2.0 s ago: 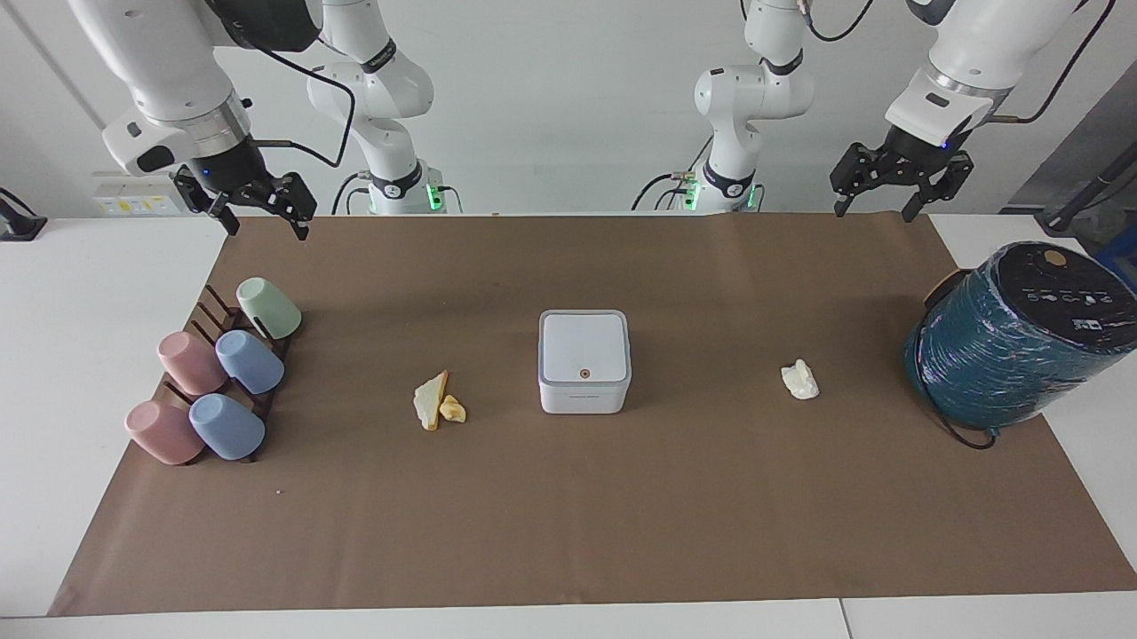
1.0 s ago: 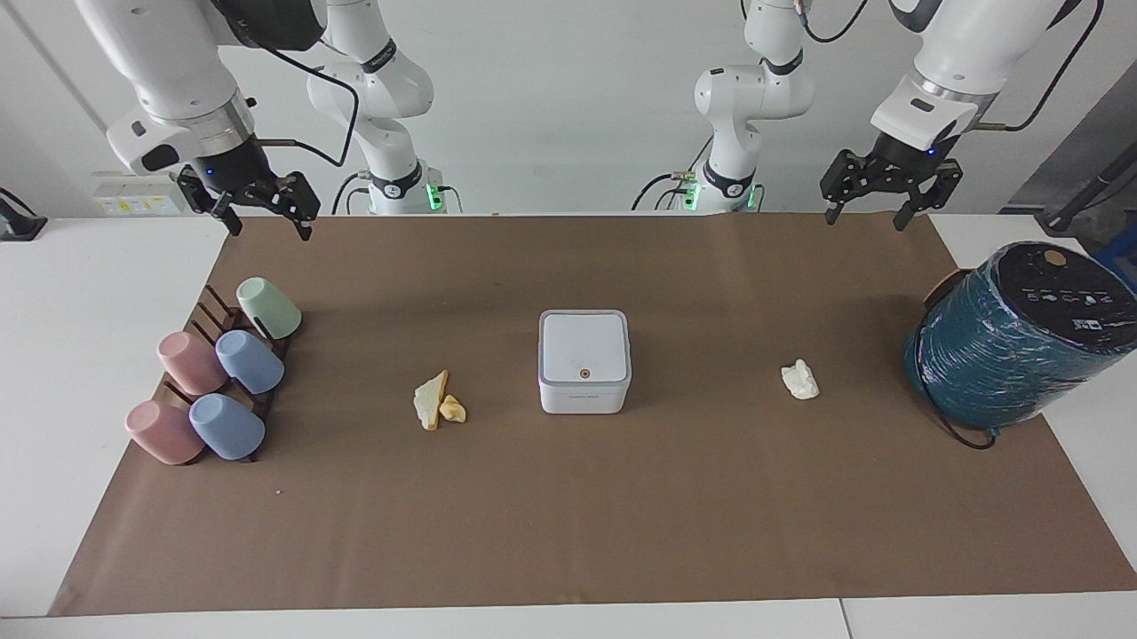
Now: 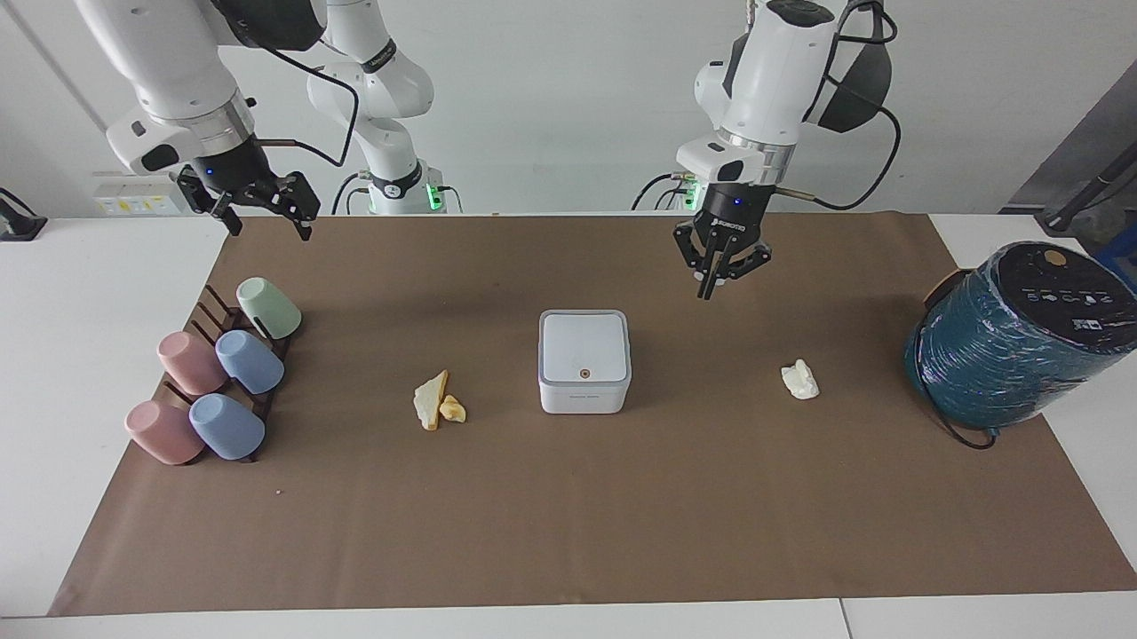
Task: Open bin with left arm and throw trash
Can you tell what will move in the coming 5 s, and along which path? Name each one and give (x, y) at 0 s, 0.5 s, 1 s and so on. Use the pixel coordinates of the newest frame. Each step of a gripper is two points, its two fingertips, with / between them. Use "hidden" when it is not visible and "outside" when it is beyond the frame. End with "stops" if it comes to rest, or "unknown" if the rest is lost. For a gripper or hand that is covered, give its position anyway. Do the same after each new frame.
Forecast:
robot's left gripper: (702, 296)/(707, 297) (622, 336)/(623, 336) (583, 361)/(584, 361) (584, 381)/(585, 382) (586, 378)/(588, 379) (591, 363)/(596, 364) (635, 310)/(640, 311) (714, 275)/(732, 276) (782, 283)/(842, 285) (841, 306)/(902, 306) (836, 359)/(891, 358)

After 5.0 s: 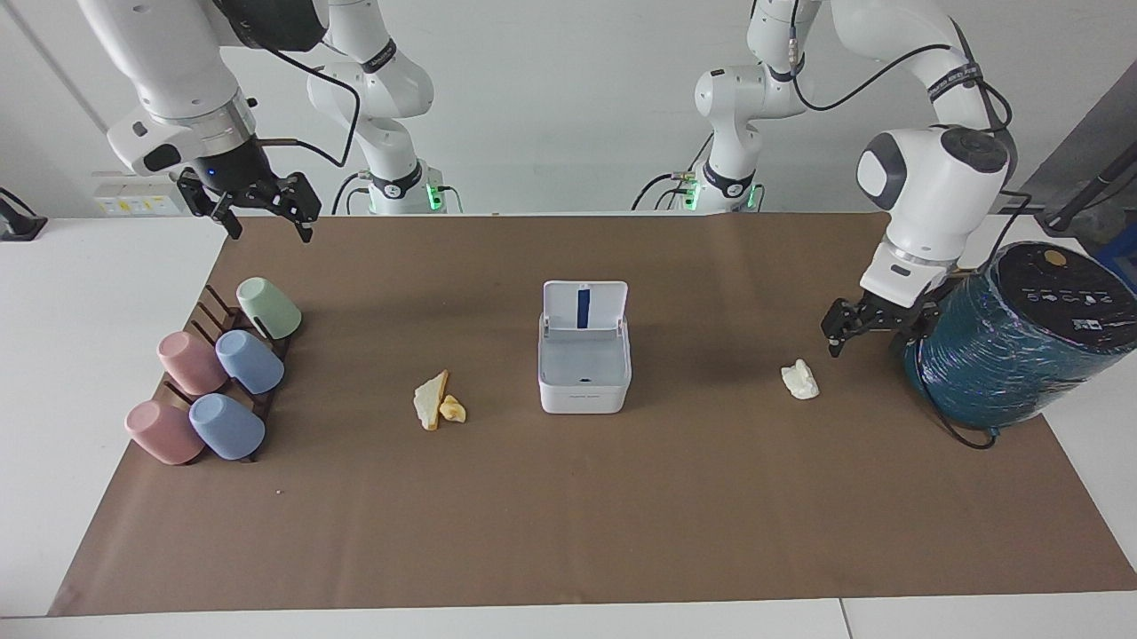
small yellow bread chunk: (453, 410) (453, 410) (453, 410) (452, 412) (466, 407) (524, 377) (575, 360) (577, 368) (573, 362) stops
crumpled white tissue: (799, 380) (799, 380) (799, 380) (806, 380) (812, 382) (822, 380) (831, 367) (773, 353) (673, 344) (596, 344) (578, 365)
robot's left gripper: (838, 354)/(894, 353) (816, 376)/(867, 376) (801, 392)/(842, 391) (813, 394)/(823, 394) (817, 394)/(821, 394) (830, 395)/(834, 395) (848, 375)/(853, 375) (780, 366)/(785, 366) (681, 356)/(685, 356) (597, 352)/(601, 353) (567, 351)/(600, 357)
robot's right gripper: (240, 234)/(305, 238) (318, 325)/(378, 319) (431, 406)/(472, 389) (446, 414)/(471, 401) (444, 413)/(447, 412) (536, 369)/(538, 368) (577, 348)/(582, 347) (565, 347)/(600, 338) (442, 390)/(495, 381) (388, 424)/(440, 406) (402, 435)/(445, 417)

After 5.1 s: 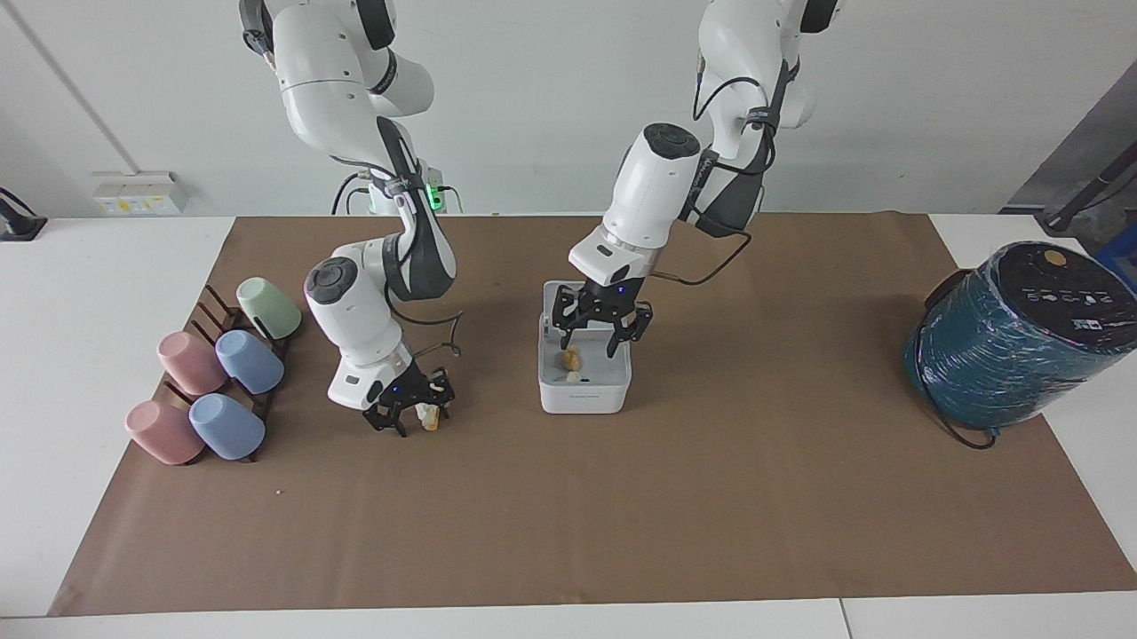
triangular bread slice: (430, 399) (429, 398) (451, 388) (512, 370) (582, 351) (586, 355) (581, 368) stops
robot's left gripper: (566, 347)/(608, 354) (621, 320)/(675, 324) (740, 303)/(798, 309) (818, 265)/(881, 272) (837, 229)/(901, 235) (835, 229)/(897, 234) (841, 229)/(903, 234) (841, 228)/(903, 233) (843, 229)/(905, 233) stops
robot's right gripper: (405, 433)/(444, 416) (424, 424)/(434, 420) (425, 411)/(430, 410) (507, 396)/(513, 395) (568, 380)/(573, 379) (578, 375)/(584, 374) (553, 371)/(600, 365) (440, 382)/(497, 382) (311, 322)/(373, 326) (229, 245)/(293, 247) (249, 225)/(314, 226)

